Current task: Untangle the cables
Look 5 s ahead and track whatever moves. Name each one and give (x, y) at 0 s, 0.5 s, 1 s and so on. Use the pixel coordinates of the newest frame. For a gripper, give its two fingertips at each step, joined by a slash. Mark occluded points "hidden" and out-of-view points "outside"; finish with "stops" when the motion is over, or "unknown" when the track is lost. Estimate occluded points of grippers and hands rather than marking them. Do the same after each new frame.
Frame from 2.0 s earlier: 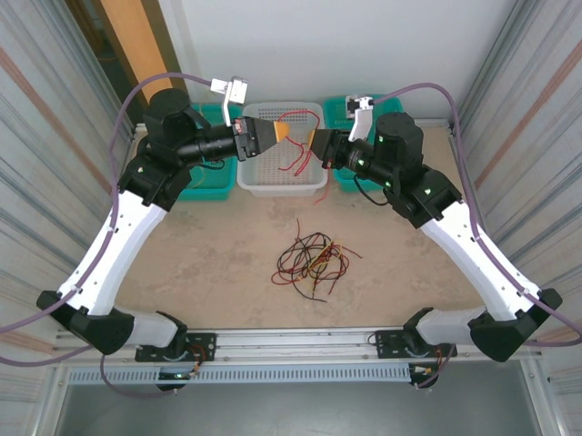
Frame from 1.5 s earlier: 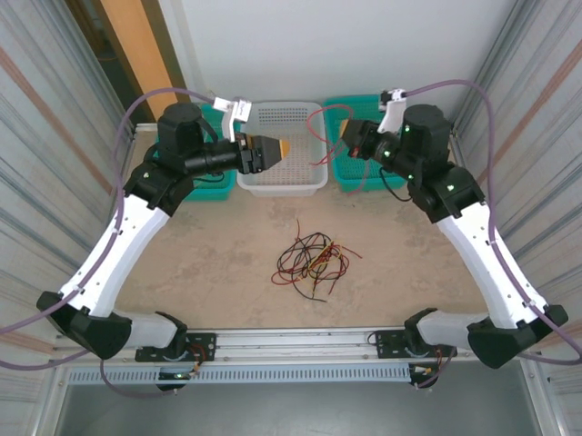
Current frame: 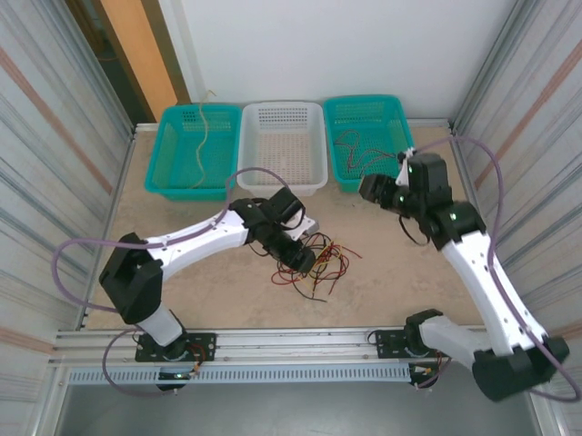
short black cable: (321, 258) (321, 258) (321, 258) (321, 258) (321, 258) (321, 258) (321, 257) (321, 257) (324, 235) (314, 177) (293, 143)
robot's left gripper: (296, 259)/(310, 268) (300, 258)/(309, 263) (310, 258)/(314, 260) (304, 259)/(315, 264) (302, 254)/(314, 260) (307, 258)/(307, 258) (301, 248)/(316, 252) (305, 264)/(306, 264) (316, 225)/(316, 226) (307, 192)/(307, 192) (276, 124)/(276, 124)
robot's right gripper: (365, 184)/(382, 190) (367, 221)/(384, 229) (353, 221)/(370, 228) (349, 221)/(365, 228) (345, 223)/(362, 230) (340, 231)/(358, 239) (339, 234)/(358, 242) (339, 235)/(359, 244) (332, 234)/(351, 243) (326, 233)/(346, 241) (340, 231)/(359, 242)

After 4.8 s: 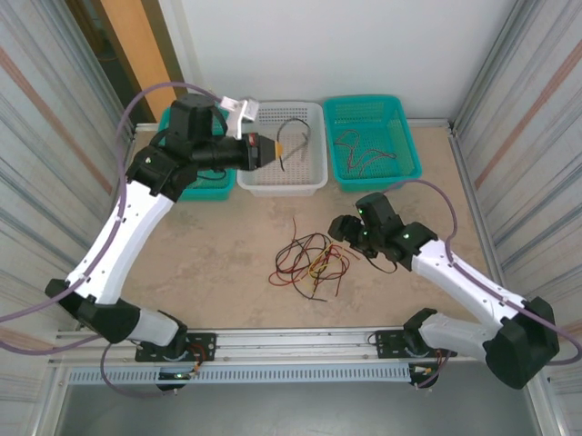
short black cable: (294, 140) (292, 147) (290, 154) stops
black cable: (301, 254) (301, 254) (301, 254) (301, 254) (301, 254) (301, 254) (301, 254) (301, 253) (307, 232) (310, 215) (309, 206)
red cable: (298, 264) (298, 264) (298, 264) (298, 264) (298, 264) (298, 264) (298, 264) (298, 264) (306, 252) stops
robot's left gripper: (281, 151)/(282, 151) (265, 116)/(277, 112) (272, 173)/(283, 174) (281, 251)/(289, 254) (304, 229)/(314, 235) (314, 229)/(319, 232) (312, 233)/(320, 237) (311, 237)/(312, 238) (317, 213)/(318, 213) (314, 199)/(314, 199) (306, 183)/(306, 183)
robot's right gripper: (333, 230)/(352, 240) (345, 237)/(363, 248) (336, 239)/(356, 248) (332, 237)/(350, 244) (346, 238)/(365, 249) (349, 237)/(366, 248) (351, 240)/(367, 251) (350, 242)/(364, 251) (328, 234)/(348, 244) (320, 223)/(339, 232) (328, 213)/(351, 218)

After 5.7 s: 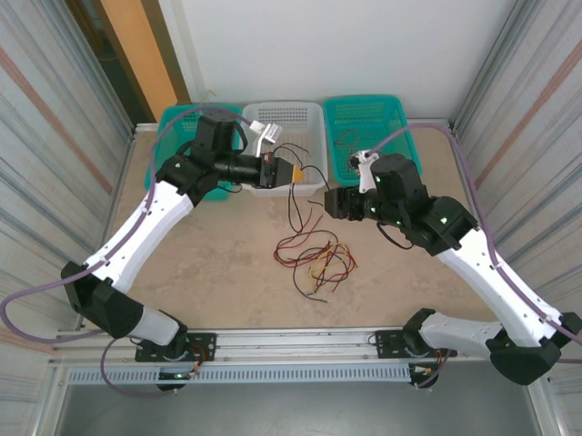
black cable: (306, 194) (310, 177) (321, 150) (311, 145) (301, 139) (290, 133) (286, 119) (297, 161) stops
robot's left gripper: (301, 177)/(301, 177) (290, 176)/(294, 176) (272, 163)/(282, 167) (293, 150)/(304, 159) (301, 153)/(301, 153) (283, 121)/(284, 121) (277, 104)/(278, 104) (267, 131)/(279, 127) (252, 180)/(265, 180) (275, 226)/(287, 230) (272, 245)/(285, 250)
robot's right gripper: (327, 196)/(347, 192) (335, 180)/(335, 180) (345, 146)/(345, 146) (331, 152)/(332, 152) (321, 165)/(322, 165) (330, 183)/(352, 182) (350, 209)/(372, 212) (353, 215)/(375, 219) (346, 218)/(369, 223) (347, 235)/(368, 243) (342, 242)/(362, 250)

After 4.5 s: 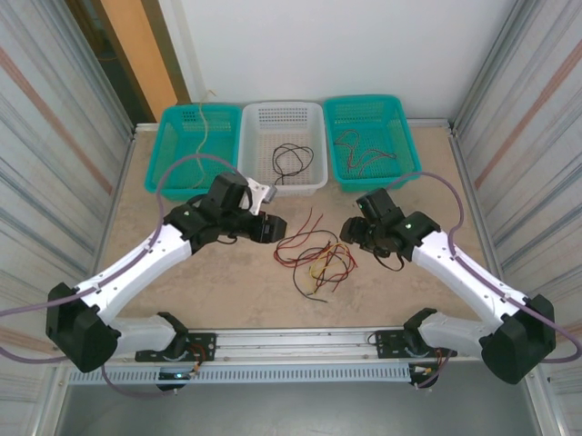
red cable: (311, 251) (311, 251) (311, 251) (311, 251) (311, 251) (311, 251) (311, 251) (311, 251) (305, 231) (312, 211) (328, 190)
robot's left gripper: (275, 226)/(287, 230) (272, 244)/(285, 249) (268, 249)/(282, 253) (261, 244)/(276, 249) (262, 252)/(277, 256) (255, 243)/(270, 246) (245, 235)/(259, 236) (251, 233)/(265, 235) (270, 233)/(285, 237) (276, 220)/(290, 225) (276, 224)/(288, 228)
robot's right gripper: (347, 234)/(368, 242) (342, 242)/(362, 250) (335, 233)/(356, 239) (334, 229)/(355, 236) (322, 233)/(339, 238) (304, 225)/(312, 228) (304, 231)/(312, 234) (301, 229)/(302, 229) (293, 197)/(293, 197) (288, 177)/(288, 177) (324, 145)/(324, 145)

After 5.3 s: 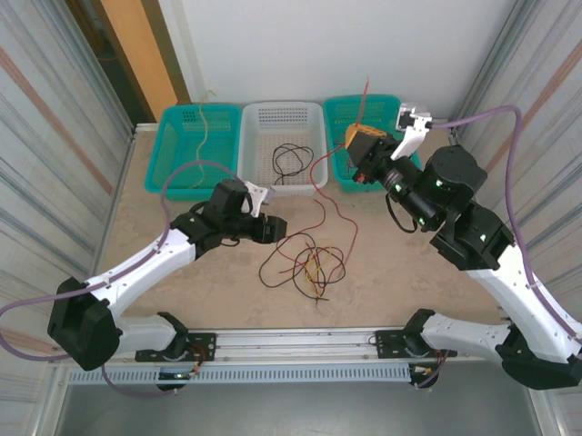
red cable: (337, 178) (361, 114) (374, 111) (370, 136) (362, 150) stops
yellow cable: (317, 268) (317, 268) (317, 268) (317, 268) (317, 268) (317, 268) (318, 268) (320, 267) (313, 242) (301, 224) (294, 207)
red cable: (304, 248) (304, 248) (304, 248) (304, 248) (304, 248) (304, 248) (304, 248) (304, 248) (301, 245) (294, 263) (294, 262)
robot's left gripper: (274, 225)/(287, 229) (272, 232)/(285, 236) (254, 227)/(268, 228) (249, 228)/(265, 228) (293, 230)/(304, 233) (311, 244)/(319, 246) (314, 241)/(322, 244) (318, 243)/(319, 243) (309, 216)/(310, 216) (294, 196)/(294, 196) (285, 187)/(286, 187)
robot's right gripper: (353, 128)/(353, 128) (404, 53)/(404, 53) (411, 32)/(411, 32) (381, 137)/(395, 147) (353, 237)/(371, 241) (372, 246)/(390, 256) (371, 247)/(389, 256) (371, 244)/(387, 254) (345, 229)/(364, 236) (320, 218)/(339, 224) (301, 222)/(319, 225)

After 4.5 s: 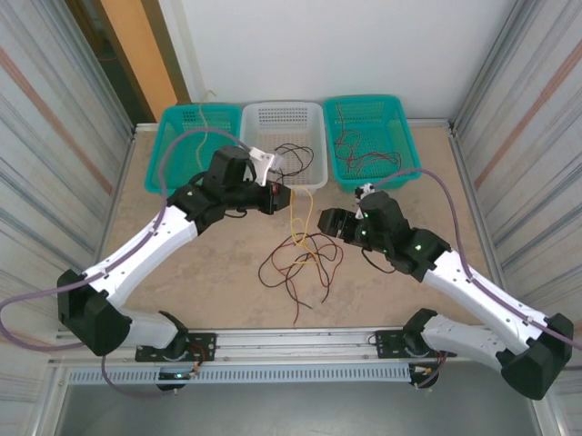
yellow cable: (301, 224) (294, 207) (268, 179) (231, 151) (204, 158) (197, 183) stops
robot's left gripper: (294, 196)/(294, 197) (286, 187)/(286, 187) (260, 156)/(261, 156) (203, 116)/(203, 116) (167, 131)/(183, 121) (256, 184)/(270, 185) (273, 241)/(284, 244) (267, 258)/(280, 261) (267, 260)/(278, 261) (278, 263)/(279, 263) (283, 228)/(283, 228)
robot's right gripper: (321, 218)/(340, 224) (301, 222)/(319, 225) (310, 240)/(325, 243) (319, 241)/(335, 245) (323, 241)/(340, 245) (321, 240)/(338, 244) (327, 245)/(342, 251) (329, 249)/(344, 254) (323, 247)/(339, 252) (324, 247)/(339, 252) (325, 235)/(342, 240)

